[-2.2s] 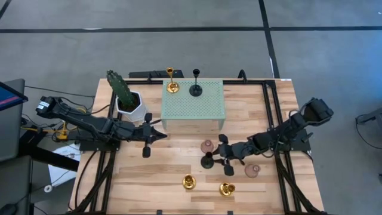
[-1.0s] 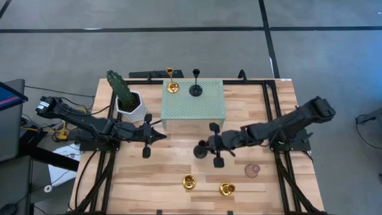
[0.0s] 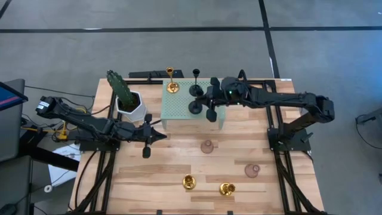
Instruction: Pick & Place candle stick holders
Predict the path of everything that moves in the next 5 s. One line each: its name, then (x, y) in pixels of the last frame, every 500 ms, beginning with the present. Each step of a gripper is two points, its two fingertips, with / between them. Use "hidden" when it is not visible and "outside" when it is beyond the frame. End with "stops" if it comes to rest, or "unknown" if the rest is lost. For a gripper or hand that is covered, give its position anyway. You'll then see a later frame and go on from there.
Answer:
robot's left gripper: (167, 137)/(167, 137) (167, 136)/(167, 137) (167, 136)/(167, 137) (167, 136)/(167, 137) (167, 136)/(167, 137) (167, 136)/(167, 137) (167, 136)/(167, 137) (166, 147)/(166, 147) (173, 161)/(173, 161) (183, 169)/(183, 169) (184, 178)/(182, 180)
robot's right gripper: (195, 100)/(195, 100) (195, 97)/(195, 97) (192, 97)/(192, 97) (193, 99)/(193, 97) (200, 103)/(201, 96) (213, 116)/(213, 115) (221, 127)/(221, 127) (221, 137)/(221, 137) (226, 132)/(226, 132) stops

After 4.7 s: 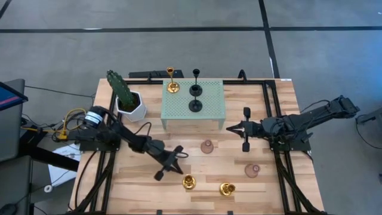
gold candlestick holder: (189, 182) (189, 182) (189, 182) (189, 181) (190, 180) (188, 166) (181, 136) (176, 111) (174, 93) (172, 92) (169, 91)
robot's left gripper: (183, 174)/(182, 174) (189, 178)/(185, 183) (191, 180)/(187, 186) (191, 182)/(188, 185) (191, 182)/(190, 183) (189, 173)/(189, 173) (181, 141)/(181, 141) (180, 106)/(180, 106) (175, 96)/(175, 96) (172, 94)/(172, 95) (169, 95)/(170, 95)

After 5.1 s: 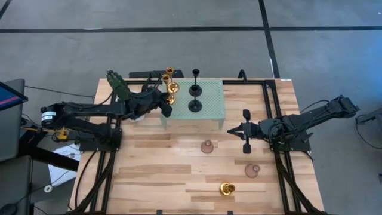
robot's left gripper: (169, 95)/(170, 96) (168, 94)/(171, 97) (165, 91)/(169, 96) (169, 118)/(170, 123) (169, 132)/(169, 137) (169, 132)/(169, 136) (170, 132)/(169, 136) (170, 132)/(169, 136) (171, 146)/(171, 147) (174, 160)/(174, 160) (169, 167)/(169, 168)
robot's right gripper: (227, 132)/(227, 132) (227, 132)/(227, 132) (226, 133)/(226, 133) (226, 133)/(226, 133) (226, 133)/(226, 133) (226, 133)/(226, 133) (226, 133)/(226, 133) (226, 133)/(226, 133) (227, 140)/(227, 140) (235, 157)/(235, 157) (233, 172)/(233, 172)

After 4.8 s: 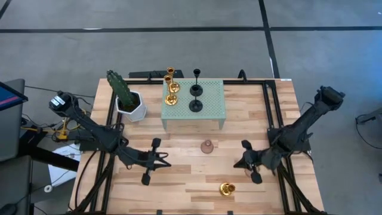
gold candlestick holder: (227, 189) (227, 189) (227, 189) (226, 189) (226, 188) (218, 181) (207, 171) (199, 159) (200, 160) (200, 161) (194, 156)
robot's left gripper: (171, 165)/(171, 165) (169, 169)/(169, 169) (169, 169)/(169, 169) (169, 169)/(169, 169) (169, 169)/(169, 169) (173, 168)/(173, 168) (187, 165)/(186, 170) (192, 160)/(191, 168) (204, 159)/(202, 166) (203, 162)/(203, 162) (202, 160)/(201, 161)
robot's right gripper: (234, 167)/(234, 167) (235, 182)/(235, 182) (230, 189)/(230, 188) (228, 195)/(227, 188) (224, 189)/(224, 188) (217, 181)/(217, 181) (203, 169)/(203, 168) (198, 159)/(198, 159) (198, 160)/(198, 159) (198, 159)/(198, 159) (201, 163)/(201, 160)

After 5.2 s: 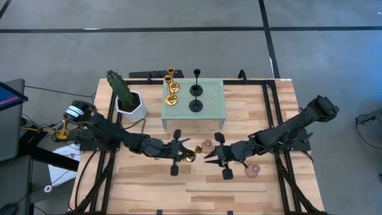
gold candlestick holder: (192, 154) (177, 129) (176, 113) (178, 108) stops
robot's left gripper: (197, 155)/(197, 156) (179, 128)/(179, 128) (177, 110)/(178, 110) (183, 107)/(183, 108) (183, 106)/(183, 107) (181, 103)/(183, 107) (176, 107)/(180, 114) (163, 120)/(165, 128) (169, 136)/(169, 136) (179, 129)/(179, 129) (182, 123)/(182, 123)
robot's right gripper: (205, 162)/(204, 159) (212, 155)/(212, 155) (215, 153)/(215, 153) (215, 152)/(215, 152) (215, 152)/(215, 152) (215, 152)/(215, 152) (217, 157)/(217, 157) (218, 162)/(218, 162) (207, 155)/(207, 155) (207, 147)/(207, 147) (210, 138)/(210, 138)

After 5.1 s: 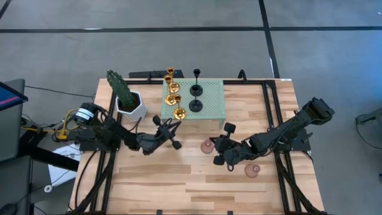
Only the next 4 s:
robot's left gripper: (181, 122)/(181, 122) (180, 117)/(180, 117) (182, 118)/(182, 118) (180, 145)/(180, 145) (174, 151)/(174, 151) (173, 155)/(173, 155) stops
robot's right gripper: (210, 138)/(210, 138) (210, 138)/(210, 138) (210, 138)/(210, 138) (217, 147)/(217, 147) (220, 151)/(220, 151) (221, 150)/(221, 150) (215, 149)/(215, 149) (217, 157)/(217, 157) (232, 156)/(232, 156)

